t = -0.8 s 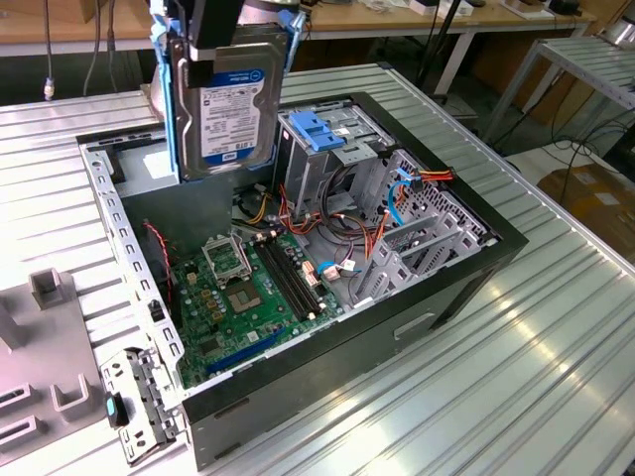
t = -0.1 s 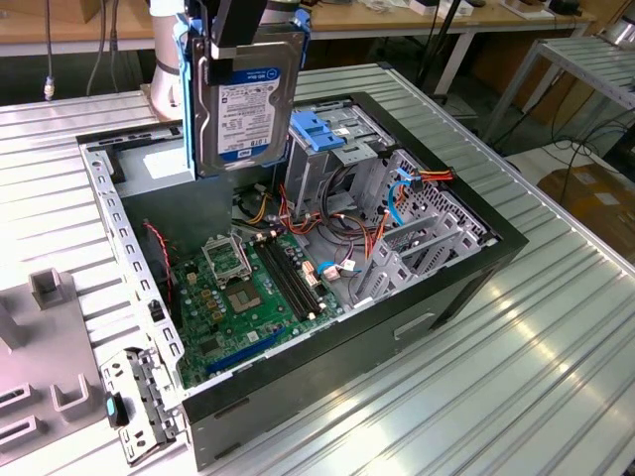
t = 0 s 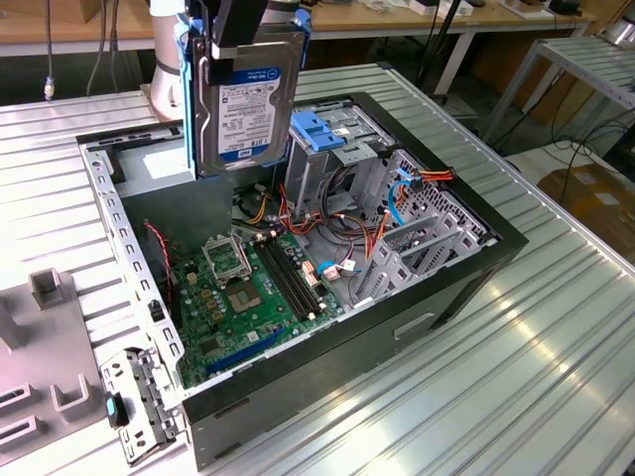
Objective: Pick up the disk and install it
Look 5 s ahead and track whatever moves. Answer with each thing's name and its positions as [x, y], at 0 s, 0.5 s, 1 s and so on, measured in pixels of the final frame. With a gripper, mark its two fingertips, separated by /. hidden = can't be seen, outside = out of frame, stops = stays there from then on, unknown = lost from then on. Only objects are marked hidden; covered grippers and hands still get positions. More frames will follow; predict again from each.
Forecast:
hard disk in blue caddy: [245, 98] [248, 97] [253, 97] [256, 96] [259, 97] [261, 98] [262, 100] [263, 102] [264, 103] stops
gripper: [212, 68]/[224, 84] [216, 67]/[228, 84] [220, 67]/[232, 83] [225, 66]/[238, 83] [228, 66]/[241, 83] [229, 68]/[242, 84] [230, 69]/[243, 86] [232, 70]/[244, 87] [233, 72]/[245, 88] stops

